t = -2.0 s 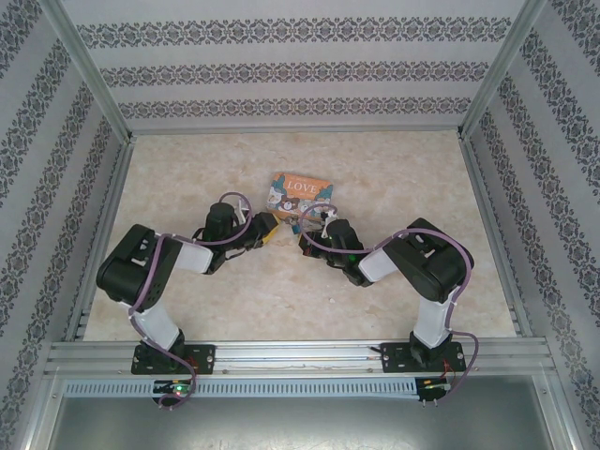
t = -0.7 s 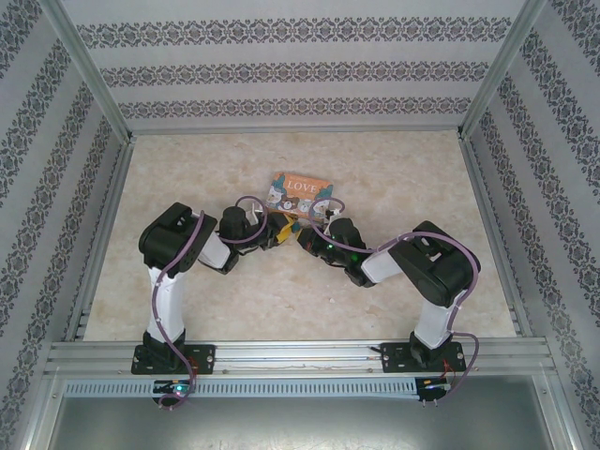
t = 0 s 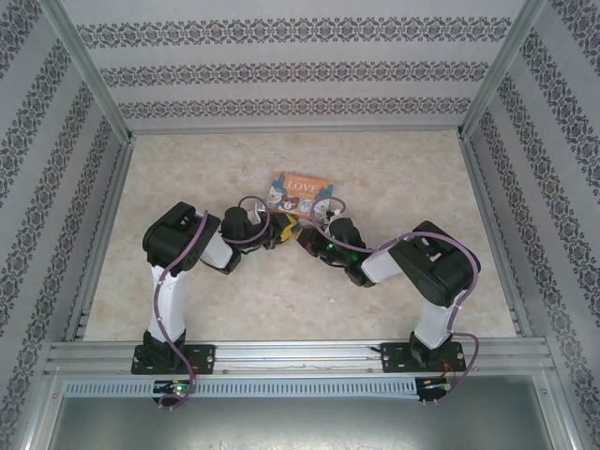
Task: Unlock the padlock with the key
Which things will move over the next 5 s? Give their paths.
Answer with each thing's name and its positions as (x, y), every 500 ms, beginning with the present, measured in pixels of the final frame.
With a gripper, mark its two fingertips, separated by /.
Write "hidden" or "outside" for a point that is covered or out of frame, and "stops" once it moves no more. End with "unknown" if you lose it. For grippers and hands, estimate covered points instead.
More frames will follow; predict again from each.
robot's right gripper: (298, 235)/(298, 235) (300, 231)/(303, 234) (316, 221)/(331, 224) (309, 238)/(337, 214) (308, 252)/(315, 221) (302, 243)/(304, 224) (300, 237)/(302, 227) (301, 237)/(302, 230) (301, 235)/(301, 231) (301, 232)/(301, 232) (299, 229)/(299, 229)

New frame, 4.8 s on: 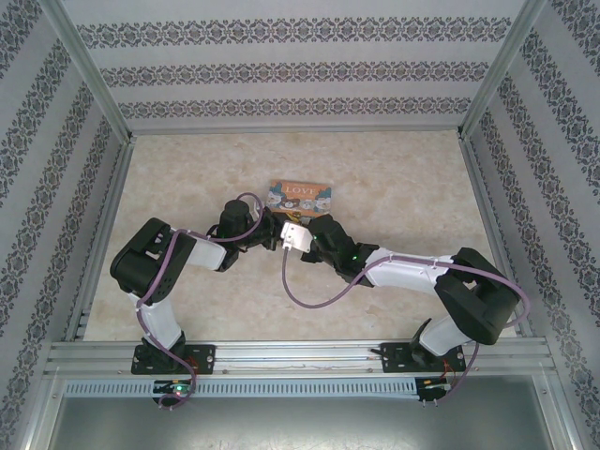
orange LOVE tin box: (299, 206) (299, 206) (300, 207) (304, 211) (308, 213) stops
robot's left gripper: (296, 223)/(296, 223) (295, 221)/(295, 220) (293, 228)/(296, 220) (277, 215)/(284, 206) (249, 202)/(264, 195) (224, 199)/(252, 196) (217, 199)/(247, 195) (212, 198)/(243, 193) (211, 199)/(242, 195) (215, 204)/(245, 199) (234, 200)/(264, 196)
robot's right gripper: (300, 231)/(300, 231) (297, 229)/(297, 229) (304, 235)/(304, 235) (314, 242)/(314, 242) (327, 243)/(327, 243) (327, 246)/(327, 246) (325, 251)/(326, 252) (323, 248)/(332, 254) (322, 233)/(344, 240) (320, 233)/(342, 238) (319, 231)/(341, 236)

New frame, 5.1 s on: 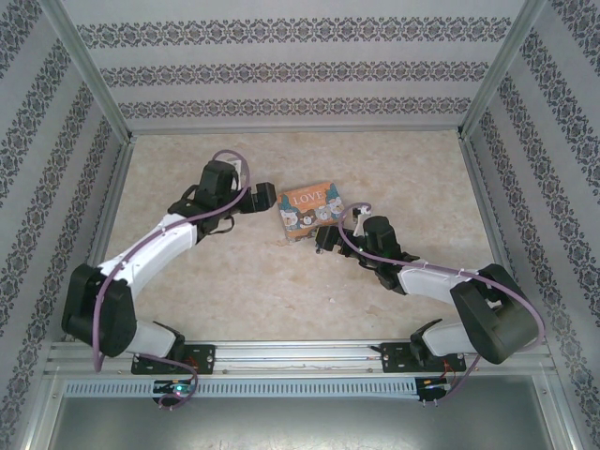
robot's left gripper: (241, 196)/(270, 193) (264, 188)/(291, 186) (287, 194)/(312, 193) (295, 197)/(318, 195) (295, 198)/(318, 196) (295, 198)/(318, 197) (294, 198)/(318, 197) (294, 198)/(317, 197) (293, 199)/(317, 197) (293, 199)/(316, 198) (291, 205)/(314, 204)
robot's right gripper: (319, 231)/(341, 236) (321, 230)/(344, 236) (323, 232)/(346, 238) (319, 236)/(341, 241) (314, 233)/(331, 237) (310, 230)/(324, 233) (307, 232)/(318, 233) (310, 233)/(317, 234) (313, 235)/(316, 236) (317, 237)/(317, 237) (323, 236)/(323, 236)

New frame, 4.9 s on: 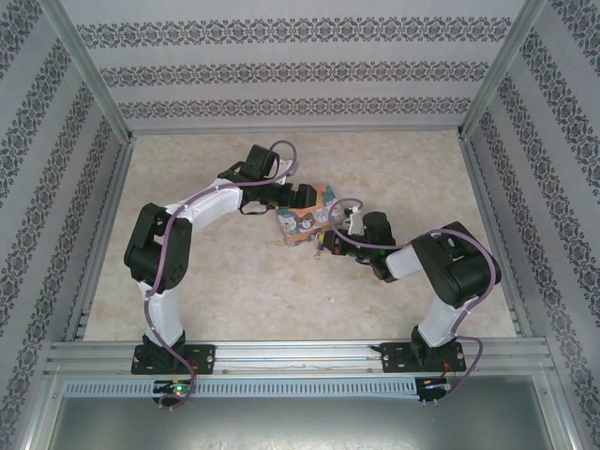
orange LOVE tin box: (308, 215) (306, 213) (304, 212) (303, 211) (298, 211) (290, 211) stops
small blue padlock: (320, 245) (320, 240) (321, 235) (324, 231) (330, 228) (338, 227) (345, 236) (348, 241) (346, 245) (338, 257) (329, 268)
small metal key: (318, 256) (317, 251) (317, 246) (320, 240) (325, 236) (334, 236) (343, 246) (346, 251) (345, 257) (338, 269) (330, 280)
robot's left gripper: (291, 204)/(314, 203) (289, 210)/(312, 208) (288, 210)/(311, 208) (286, 210)/(310, 207) (282, 208)/(304, 205) (270, 200)/(293, 194) (264, 190)/(287, 184) (243, 175)/(267, 176) (226, 180)/(253, 194) (220, 196)/(248, 212) (219, 207)/(246, 222)
robot's right gripper: (322, 236)/(322, 236) (325, 233)/(325, 233) (325, 227)/(325, 227) (328, 224)/(328, 224) (336, 221)/(336, 221) (342, 219)/(342, 219) (348, 227)/(348, 227) (352, 235)/(352, 235) (348, 238)/(348, 238) (338, 248)/(338, 248) (327, 262)/(327, 262)

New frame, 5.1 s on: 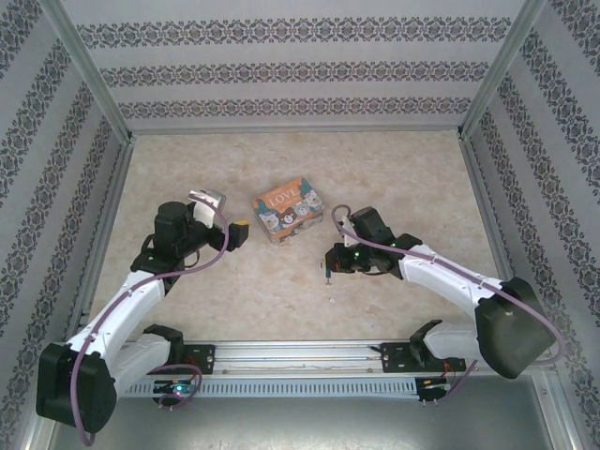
small blue padlock: (327, 270) (322, 278) (320, 281) stops
small metal key: (328, 282) (324, 289) (322, 292) stops
robot's left gripper: (218, 207)/(246, 222) (216, 204)/(245, 219) (216, 205)/(245, 220) (216, 205)/(245, 220) (216, 205)/(245, 220) (216, 205)/(245, 221) (214, 205)/(243, 220) (208, 203)/(239, 219) (202, 201)/(234, 216) (197, 207)/(229, 219) (196, 209)/(228, 221)
robot's right gripper: (326, 263)/(326, 263) (321, 271)/(321, 271) (317, 277)/(317, 277) (314, 278)/(314, 278) (314, 277)/(314, 277) (313, 273)/(320, 274) (317, 261)/(331, 260) (338, 235)/(357, 234) (376, 216)/(410, 217) (388, 222)/(422, 224) (387, 218)/(420, 219)

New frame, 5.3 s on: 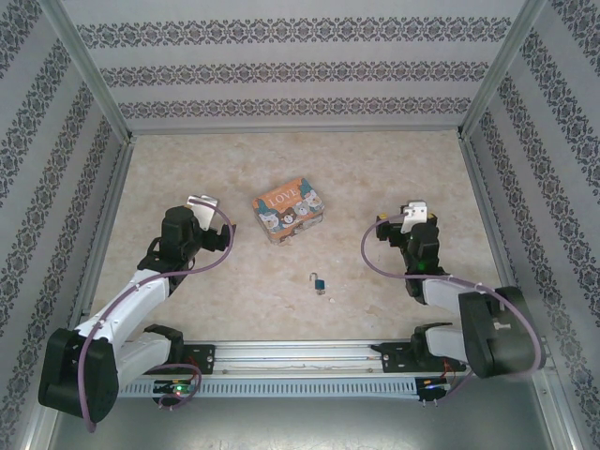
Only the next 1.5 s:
robot's left gripper: (196, 210)/(228, 223) (193, 213)/(225, 225) (176, 216)/(209, 220) (180, 208)/(212, 211)
robot's right gripper: (386, 214)/(419, 214) (384, 211)/(417, 210) (393, 201)/(425, 203) (393, 201)/(425, 203)

